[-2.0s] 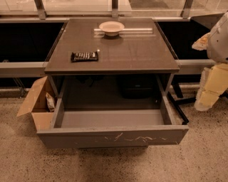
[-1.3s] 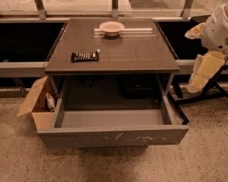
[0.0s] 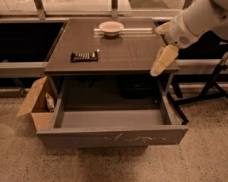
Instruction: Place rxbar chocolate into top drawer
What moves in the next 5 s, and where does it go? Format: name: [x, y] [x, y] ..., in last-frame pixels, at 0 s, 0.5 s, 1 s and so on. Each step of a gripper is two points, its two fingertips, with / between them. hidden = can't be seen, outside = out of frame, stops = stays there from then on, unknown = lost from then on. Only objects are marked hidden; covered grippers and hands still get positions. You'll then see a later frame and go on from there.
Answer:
robot gripper: [154, 74]/[156, 30] [134, 71]/[142, 30] [117, 68]/[126, 31] [114, 66]/[124, 31] [103, 62]/[115, 28] [91, 61]/[103, 32] [81, 61]/[94, 35] [79, 63]/[92, 39] [76, 65]/[89, 43] [77, 64]/[86, 47] [78, 62]/[83, 51]

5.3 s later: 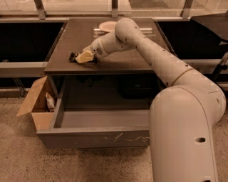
black rxbar chocolate bar: [83, 58] [80, 55] [74, 49] [72, 53] [68, 64] [64, 83] [64, 95] [69, 102] [81, 107] [93, 112] [104, 113]
robot gripper: [78, 61]/[81, 53] [75, 59]/[78, 51] [69, 52]/[71, 44] [67, 57]/[69, 49] [62, 67]/[64, 59] [58, 86]/[60, 78] [59, 98]/[61, 90] [64, 105]/[66, 97] [76, 110]/[78, 103] [88, 116]/[90, 109] [99, 116]/[101, 109]

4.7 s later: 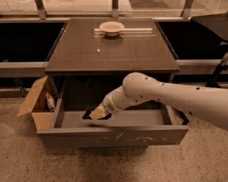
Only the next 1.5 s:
black rxbar chocolate bar: [97, 114] [107, 112] [113, 116] [116, 121]
robot gripper: [92, 117]/[94, 111] [103, 115]/[105, 108] [105, 116]/[112, 104] [104, 117]/[115, 101]

